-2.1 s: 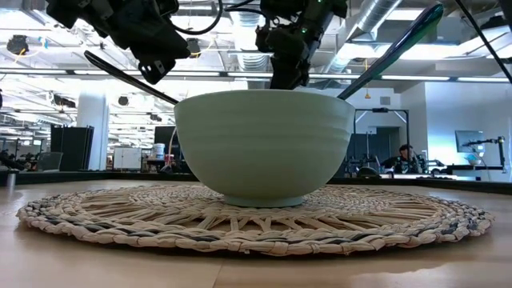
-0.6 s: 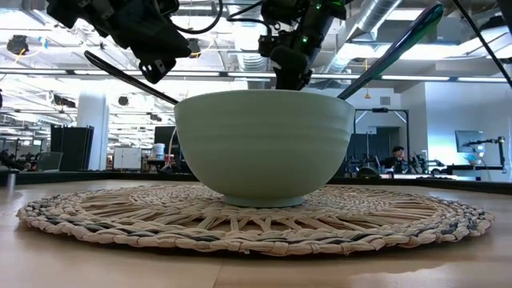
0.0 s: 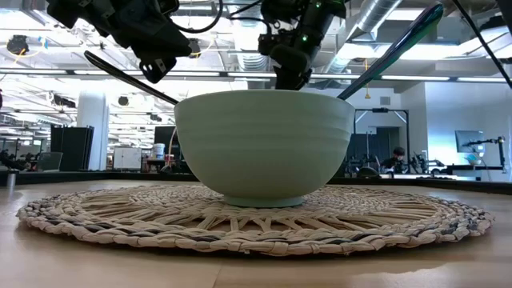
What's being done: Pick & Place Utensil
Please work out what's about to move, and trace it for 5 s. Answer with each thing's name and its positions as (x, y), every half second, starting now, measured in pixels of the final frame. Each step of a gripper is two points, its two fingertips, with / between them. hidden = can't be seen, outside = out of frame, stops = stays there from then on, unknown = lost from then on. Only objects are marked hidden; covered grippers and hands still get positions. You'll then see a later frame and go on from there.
purple translucent cup: hidden hidden hidden hidden (301, 122) (310, 107) (310, 120) (307, 127) (304, 126) (304, 130) (303, 133)
robot's right gripper: (272, 106)/(275, 107) (280, 103)/(284, 104) (278, 118)/(282, 119) (283, 125)/(283, 125) (292, 93)/(293, 93) (305, 70)/(304, 71) (300, 73)/(300, 76) (300, 87)/(299, 91) (299, 88)/(299, 89) (297, 91)/(297, 92) (296, 79)/(296, 82)

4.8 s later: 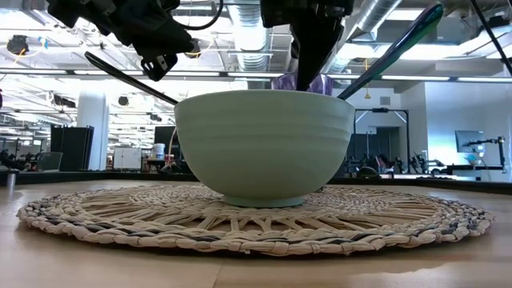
robot's left gripper: (191, 47)/(189, 40) (189, 44)/(186, 37) outside outside outside outside outside outside outside outside outside
robot's right gripper: (298, 90)/(297, 93) (294, 45)/(294, 49) (325, 22)/(323, 26) (344, 9)/(339, 15) (348, 4)/(343, 10) stops

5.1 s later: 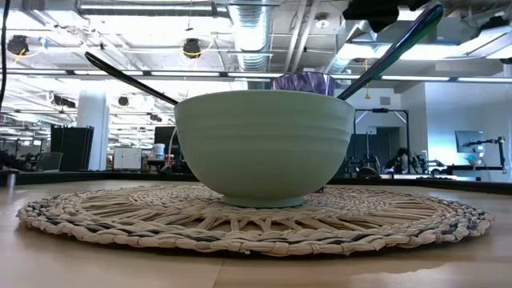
purple straw: hidden (283, 34) (288, 62) (286, 97) (279, 86) stops
robot's left gripper: outside outside (290, 20)/(290, 19) (292, 34)/(293, 28) outside outside outside outside outside (123, 18)/(114, 11) (133, 41)/(126, 35)
robot's right gripper: (348, 5)/(344, 11) (356, 26)/(351, 31) (348, 40)/(345, 44) (339, 46)/(337, 50) (337, 47)/(336, 51) (336, 44)/(334, 48) (320, 37)/(319, 40) (358, 38)/(357, 42) (391, 33)/(388, 38) (403, 40)/(400, 45) (411, 47)/(407, 51)

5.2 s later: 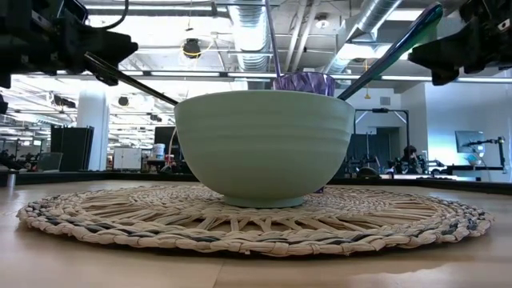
robot's left gripper: (137, 47)/(130, 42) (141, 66)/(135, 62) (144, 91)/(138, 87) (143, 106)/(137, 102) (144, 105)/(138, 101) (151, 81)/(145, 75) (146, 108)/(142, 103) (132, 103)/(127, 99) (127, 97)/(121, 92) (140, 102)/(136, 98) (139, 97)/(135, 93)
robot's right gripper: (413, 51)/(408, 55) (408, 56)/(404, 60) (403, 65)/(400, 69) stops

